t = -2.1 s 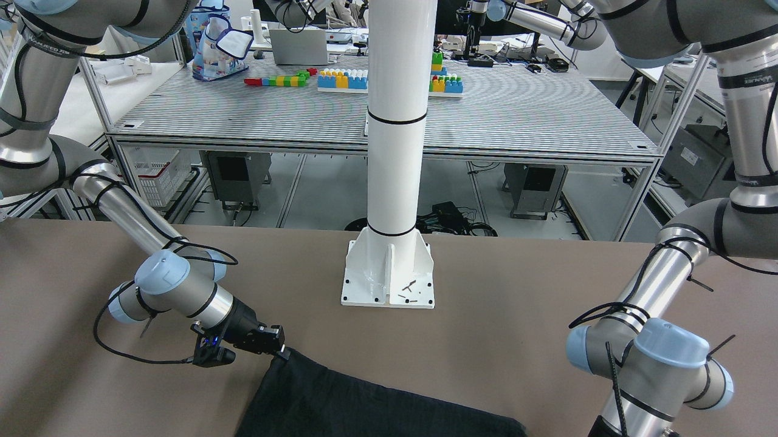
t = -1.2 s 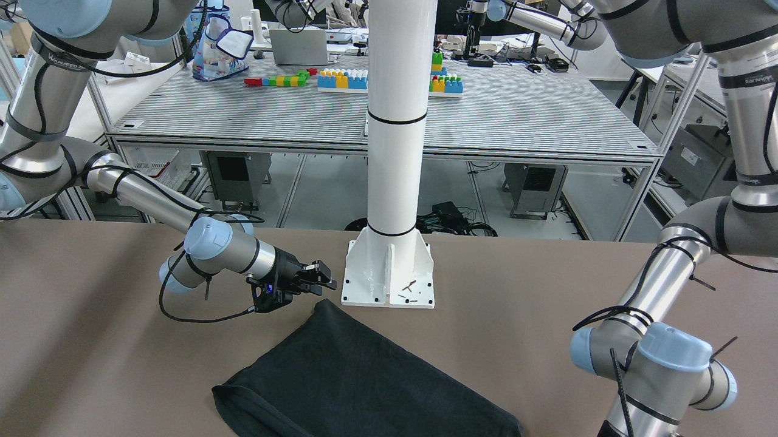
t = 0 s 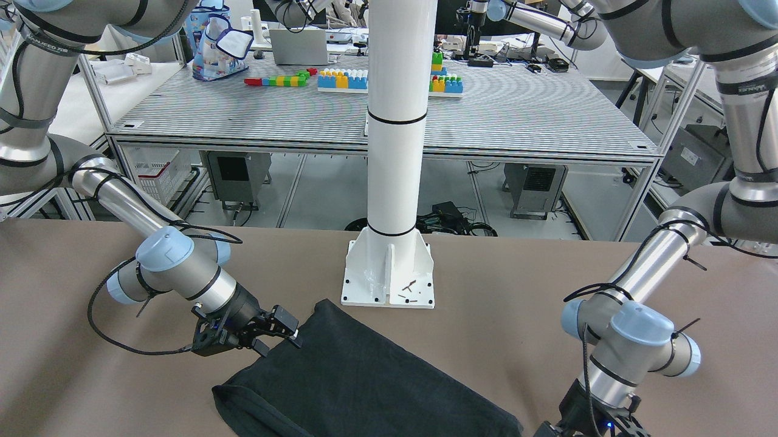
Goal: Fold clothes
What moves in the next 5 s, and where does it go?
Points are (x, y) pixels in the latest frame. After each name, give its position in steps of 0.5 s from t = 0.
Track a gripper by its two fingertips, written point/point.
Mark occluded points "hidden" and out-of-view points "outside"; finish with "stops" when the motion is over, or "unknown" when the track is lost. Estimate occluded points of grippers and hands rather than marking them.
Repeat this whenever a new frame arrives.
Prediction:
black garment: (351, 390) (351, 390) (351, 390) (351, 390) (351, 390) (351, 390) (351, 391) (358, 394) (366, 398) stops
left gripper: (300, 345)/(267, 356) (295, 350)/(262, 361) (289, 356)/(256, 365) (287, 358)/(254, 367) (287, 358)/(253, 367) (286, 359)/(253, 368) (286, 359)/(252, 369) (285, 361)/(250, 371) (283, 364)/(248, 372) (294, 397)/(250, 403) (305, 432)/(253, 436)
right gripper: (534, 436)/(565, 436) (517, 430)/(549, 435) (502, 424)/(532, 433) (504, 426)/(516, 434) outside outside outside outside outside outside outside

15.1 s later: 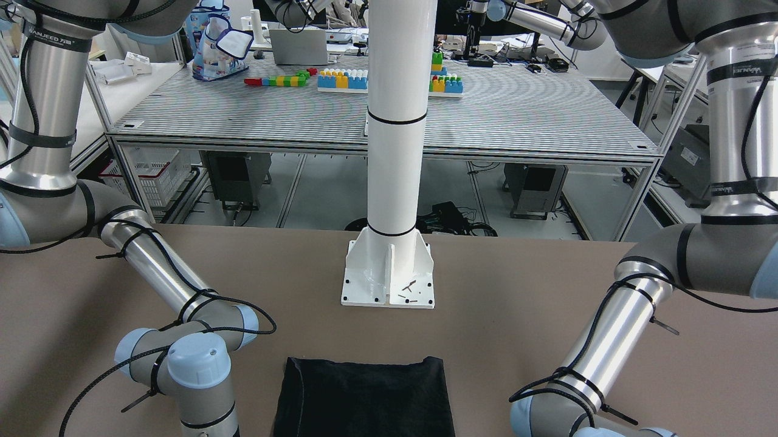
left gripper: outside outside (361, 433)/(320, 436) (353, 431)/(313, 436) (339, 426)/(301, 435) (320, 415)/(282, 428) (303, 404)/(264, 419) (310, 390)/(272, 402) (317, 376)/(280, 385) (323, 365)/(290, 371) (328, 365)/(307, 370)

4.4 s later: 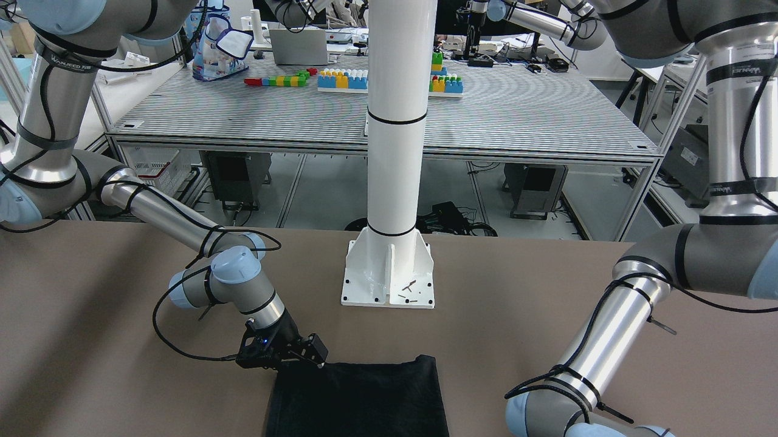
black garment: (359, 401) (366, 401) (373, 401) (377, 400) (378, 398) (380, 397) (380, 396) (379, 396) (379, 397) (375, 391) (367, 379)
left gripper: (322, 365)/(287, 371) (327, 365)/(304, 371) (332, 365)/(320, 370) (337, 365)/(332, 368) (341, 363)/(336, 366) (345, 361)/(340, 363) (347, 360)/(343, 362) (347, 361)/(342, 363) (346, 362)/(341, 365) (344, 352)/(340, 355) (342, 327)/(338, 330)
right gripper: outside outside outside outside outside outside (432, 369)/(459, 379) (436, 367)/(455, 375) (441, 366)/(451, 371) (442, 359)/(447, 363) (439, 344)/(443, 348)

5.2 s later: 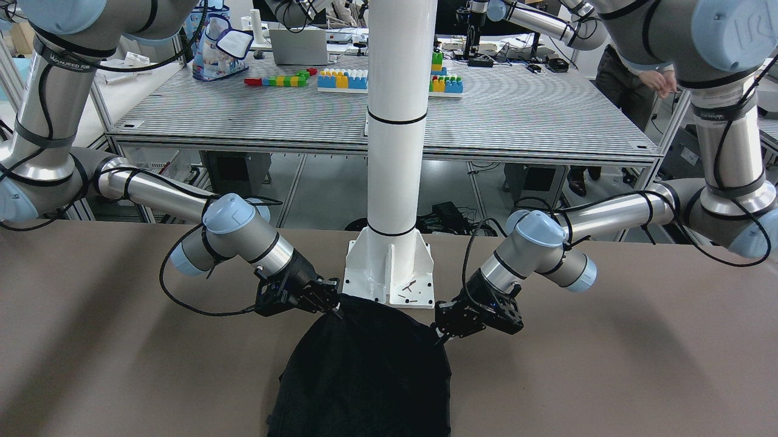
black garment: (363, 373) (364, 390) (364, 407) (365, 421) hidden hidden hidden hidden hidden hidden hidden
left gripper: (342, 316)/(337, 318) (336, 350)/(331, 353) (331, 384)/(326, 387) (327, 413)/(321, 416) outside outside outside outside outside outside outside
right gripper: (438, 337)/(441, 341) (450, 370)/(454, 374) (462, 402)/(468, 407) (473, 430)/(479, 435) outside outside outside outside outside outside outside

